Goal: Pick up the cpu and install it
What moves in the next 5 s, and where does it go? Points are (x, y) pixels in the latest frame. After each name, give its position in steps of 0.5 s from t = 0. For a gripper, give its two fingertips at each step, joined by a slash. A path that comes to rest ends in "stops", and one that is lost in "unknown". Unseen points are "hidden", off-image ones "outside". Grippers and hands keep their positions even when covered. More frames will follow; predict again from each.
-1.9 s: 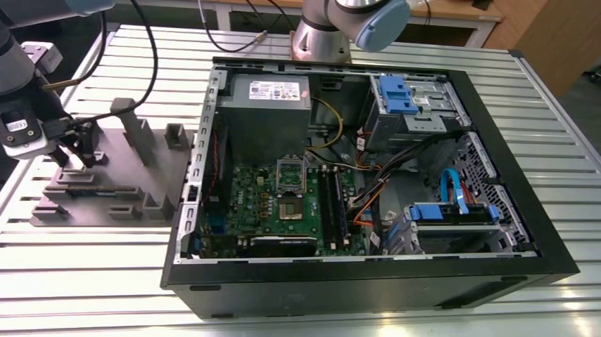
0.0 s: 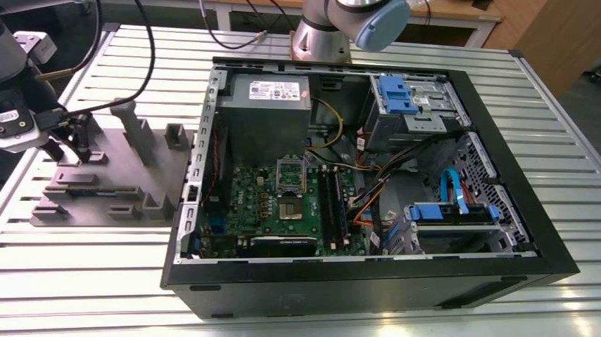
silver square CPU chip: (69, 157) (66, 154) (64, 151) (62, 149) (60, 146) (58, 144) (57, 143) stops
gripper: (88, 165)/(65, 164) (86, 162)/(62, 162) (84, 160)/(60, 159) (82, 157)/(58, 157) (80, 155)/(56, 154) (78, 153)/(54, 152) (77, 151)/(52, 151) stops

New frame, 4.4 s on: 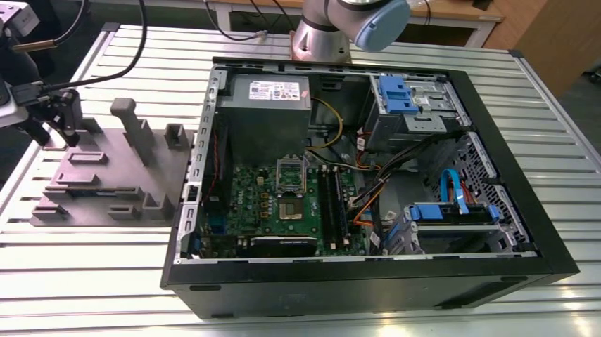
silver square CPU chip: (55, 141) (55, 141) (53, 139) (52, 137) (52, 137) (50, 135) stops

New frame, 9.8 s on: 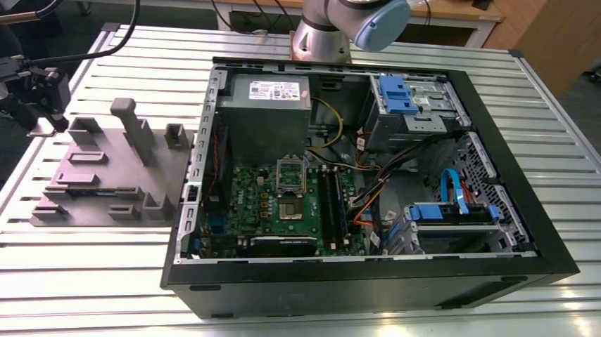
silver square CPU chip: (42, 127) (42, 127) (41, 126) (41, 126) (40, 125) (39, 124) (38, 123) (36, 121) stops
gripper: (64, 136)/(38, 135) (64, 135)/(37, 135) (63, 135)/(37, 134) (63, 134)/(36, 133) (62, 134)/(36, 133) (62, 133)/(35, 132) (61, 131)/(34, 131) (59, 130)/(32, 129) stops

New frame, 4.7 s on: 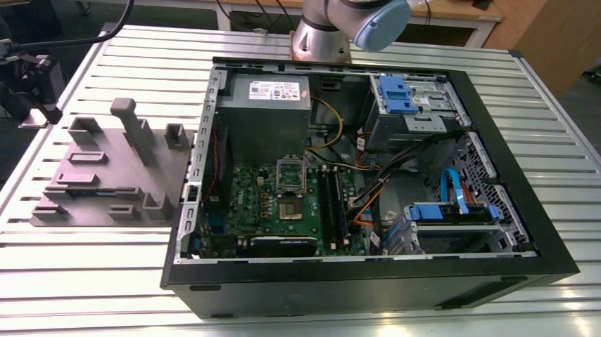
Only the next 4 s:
silver square CPU chip: (34, 119) (33, 117) (32, 116) (31, 116) (30, 114) (29, 113) (28, 112) stops
gripper: (57, 127)/(30, 127) (57, 126)/(29, 126) (56, 125)/(28, 125) (55, 124)/(27, 124) (54, 123)/(26, 123) (53, 122)/(25, 121) (52, 121)/(24, 120) stops

